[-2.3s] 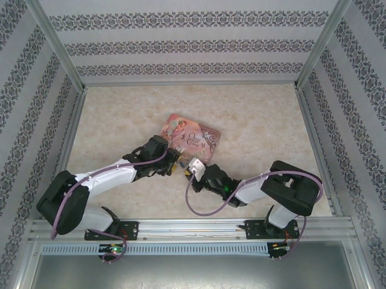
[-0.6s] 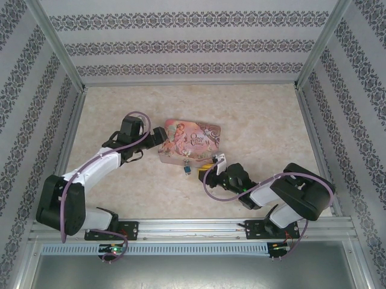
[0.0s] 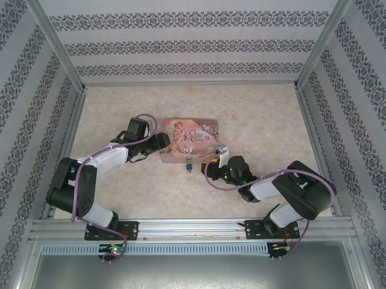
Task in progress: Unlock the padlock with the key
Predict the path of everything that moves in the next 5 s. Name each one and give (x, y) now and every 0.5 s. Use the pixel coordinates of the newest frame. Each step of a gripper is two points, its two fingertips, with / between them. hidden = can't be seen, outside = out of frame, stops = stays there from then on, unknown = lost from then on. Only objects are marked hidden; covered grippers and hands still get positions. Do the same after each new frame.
small silver key: (189, 172) (191, 169) (192, 169) hidden (187, 166) stops
robot's right gripper: (201, 163)/(206, 161) (205, 152)/(211, 151) (197, 165)/(205, 163) (194, 166)/(201, 165) (192, 162)/(196, 161) (193, 162)/(195, 162) (195, 160)/(200, 160) (190, 156)/(195, 155) (189, 157)/(192, 156) stops

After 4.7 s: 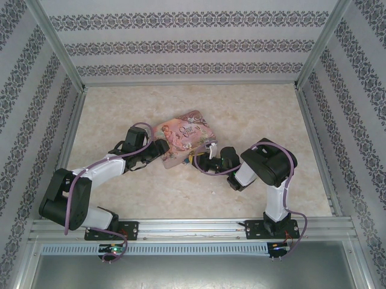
small blue padlock: (188, 160) (189, 160) (190, 160) (191, 158) (194, 156) (203, 158) (213, 162) (221, 176) (223, 191) stops
small silver key: (185, 164) (186, 164) (187, 165) (188, 163) (194, 160) (206, 160) (216, 165) (223, 180) (222, 197) stops
robot's left gripper: (158, 154)/(168, 148) (158, 154)/(168, 148) (160, 156)/(169, 150) (160, 157)/(169, 151) (160, 157)/(169, 151) (163, 151)/(173, 144) (153, 140)/(168, 133) (131, 138)/(150, 131) (119, 143)/(139, 136) (119, 145)/(138, 138) (114, 141)/(135, 134)
robot's right gripper: (190, 157)/(191, 157) (190, 157)/(190, 157) (194, 157)/(194, 157) (195, 155)/(195, 155) (199, 151)/(199, 151) (211, 155)/(211, 155) (219, 156)/(219, 156) (226, 170)/(226, 170) (225, 187)/(225, 187) (222, 189)/(222, 189) (225, 179)/(230, 179)

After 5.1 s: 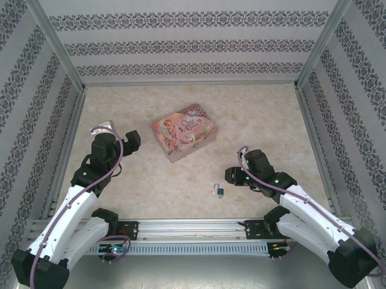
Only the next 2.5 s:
robot's left gripper: (112, 140)/(133, 133) (101, 140)/(125, 134) (99, 144)/(122, 139) (102, 141)/(124, 137) (110, 141)/(131, 140) (114, 130)/(135, 130)
robot's right gripper: (226, 174)/(232, 174) (237, 152)/(255, 153) (254, 141)/(275, 143) (254, 137)/(274, 139) (251, 136)/(270, 137) (248, 129)/(268, 129)

